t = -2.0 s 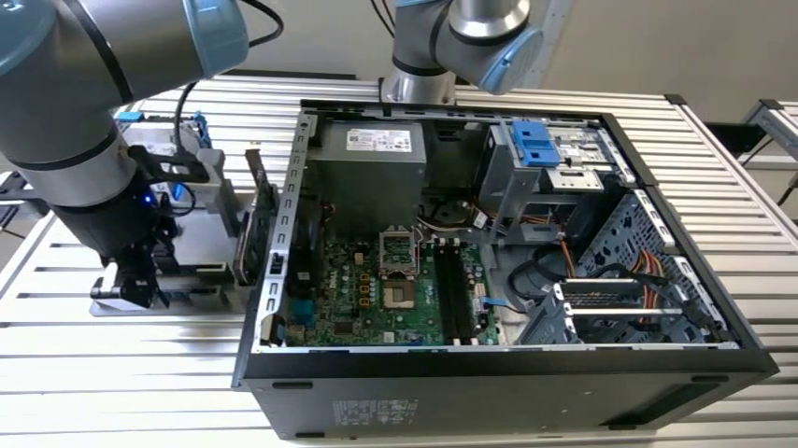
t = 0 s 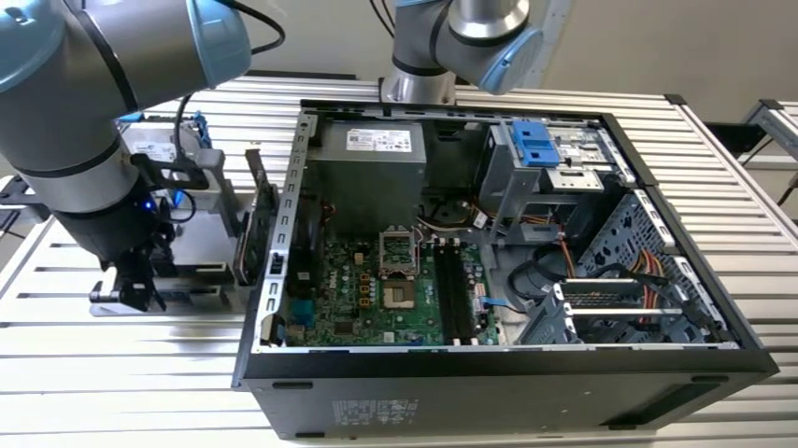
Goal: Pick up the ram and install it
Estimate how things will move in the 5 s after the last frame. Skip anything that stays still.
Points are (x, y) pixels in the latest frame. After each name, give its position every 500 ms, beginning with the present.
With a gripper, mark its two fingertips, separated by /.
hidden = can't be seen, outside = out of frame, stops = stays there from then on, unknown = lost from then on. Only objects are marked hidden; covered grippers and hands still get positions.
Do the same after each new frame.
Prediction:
gripper: (168, 258)/(146, 320) (168, 259)/(146, 321) (168, 259)/(146, 321) (161, 294)/(161, 294) stops

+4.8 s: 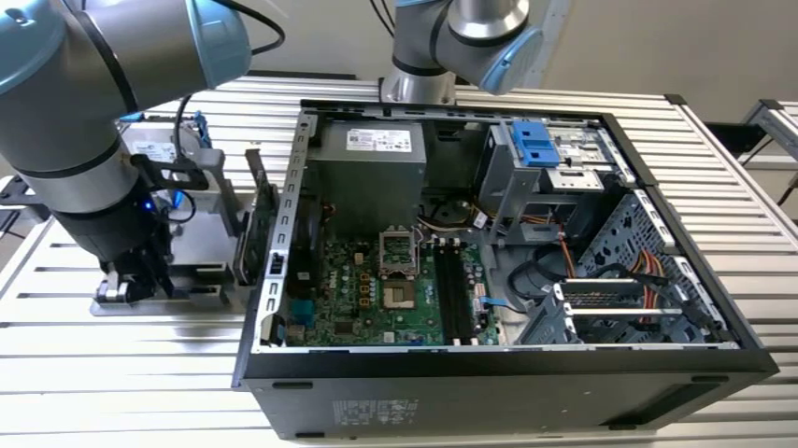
RAM stick: (160, 291) (157, 289) (155, 287) (153, 286) (152, 285) (152, 284) (151, 283) (149, 281) (147, 278) (145, 275) (143, 273)
gripper: (161, 293)/(161, 293) (159, 291)/(159, 291) (157, 288)/(157, 288) (157, 287)/(157, 287) (156, 287)/(156, 287) (156, 286)/(156, 286) (154, 284)/(154, 284) (153, 281)/(153, 281) (151, 278)/(151, 278) stops

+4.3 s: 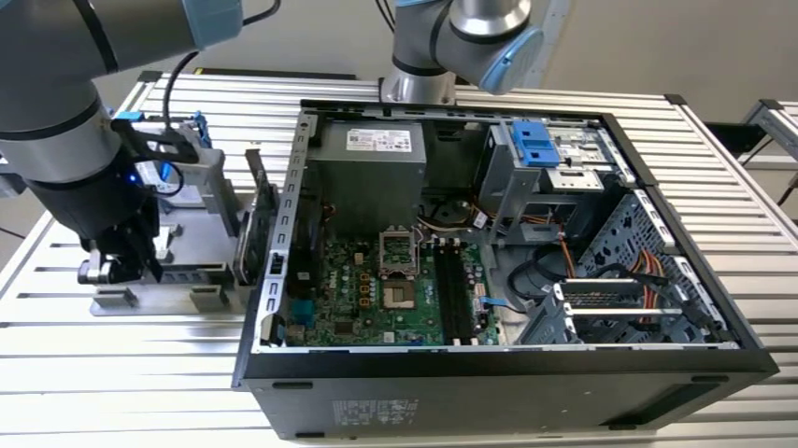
RAM stick: (146, 276) (144, 274) (143, 271) (142, 268) (139, 266) (137, 263) (135, 259) (133, 256) (131, 253) (128, 249) (125, 245)
gripper: (150, 277)/(150, 277) (148, 275)/(148, 275) (146, 272)/(146, 272) (145, 269)/(145, 269) (142, 266)/(142, 266) (140, 262)/(140, 262) (138, 259)/(138, 259) (136, 255)/(136, 255) (133, 252)/(133, 252) (130, 248)/(130, 248) (128, 244)/(128, 244)

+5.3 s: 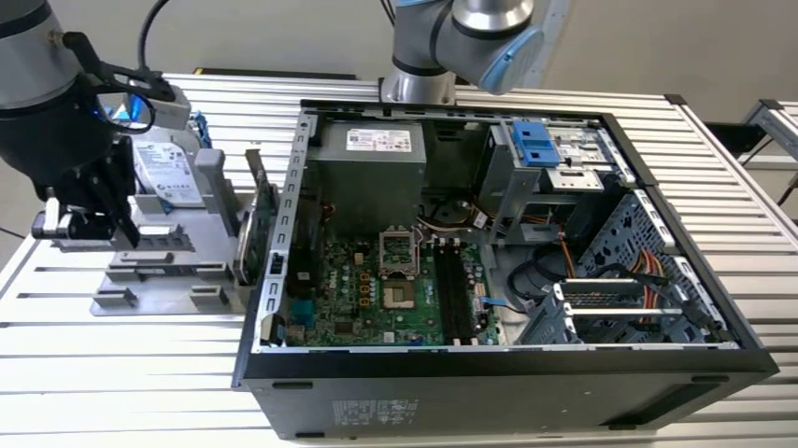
RAM stick: (123, 243) (120, 239) (117, 235) (113, 231) (109, 226) (105, 221) (100, 215) (97, 210) (93, 205) (89, 199) (86, 194)
gripper: (126, 242)/(126, 242) (124, 237)/(123, 237) (120, 233)/(120, 233) (117, 228)/(117, 228) (114, 223)/(114, 223) (111, 219)/(111, 219) (107, 213)/(107, 213) (104, 208)/(104, 208) (100, 202)/(100, 202) (96, 197)/(96, 197) (92, 191)/(92, 191)

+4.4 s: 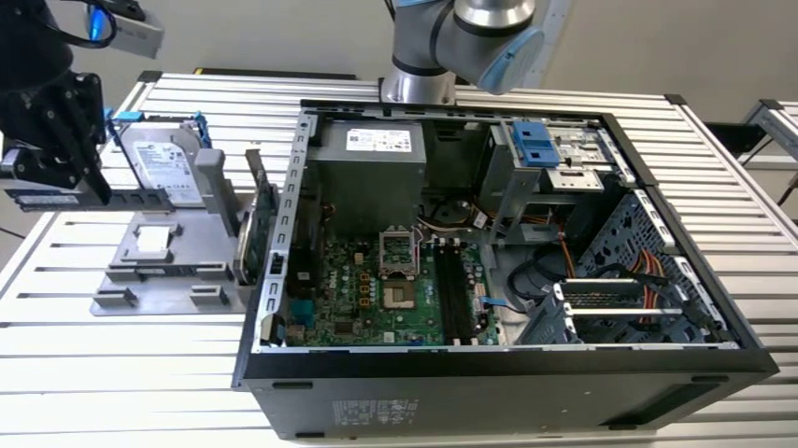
RAM stick: (90, 200) (86, 195) (83, 189) (80, 185) (78, 182) (76, 179) (79, 179) (87, 179) (96, 179) (108, 179) (124, 179)
gripper: (97, 198)/(97, 198) (93, 192)/(93, 192) (89, 186)/(89, 186) (86, 182)/(86, 182) (84, 178)/(84, 178) (83, 177)/(83, 177) (85, 177)/(85, 177) (93, 177)/(93, 177) (103, 177)/(103, 177) (119, 177)/(119, 177) (136, 178)/(136, 178)

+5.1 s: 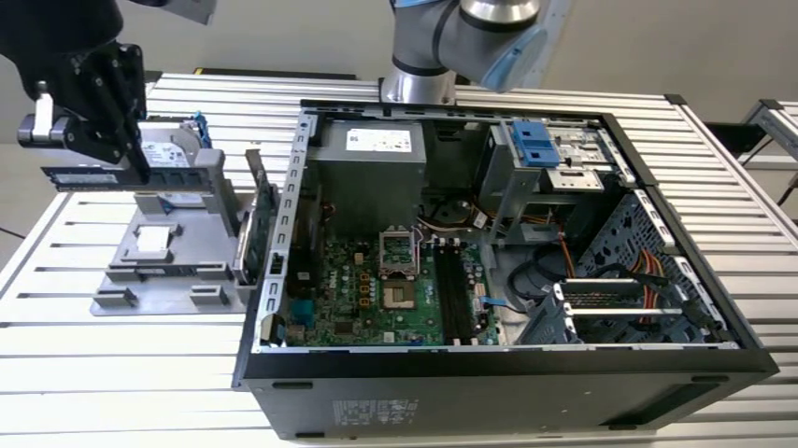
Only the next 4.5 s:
RAM stick: (127, 179) (139, 179) (150, 179) (161, 179) (173, 180) (186, 180) (198, 180) (210, 180) (224, 180) (238, 180)
gripper: (139, 178)/(139, 178) (152, 178)/(152, 178) (162, 178)/(162, 178) (171, 178)/(171, 178) (182, 178)/(182, 178) (195, 179)/(195, 179) (207, 179)/(207, 179) (220, 179)/(220, 179) (234, 179)/(234, 179) (249, 180)/(249, 180)

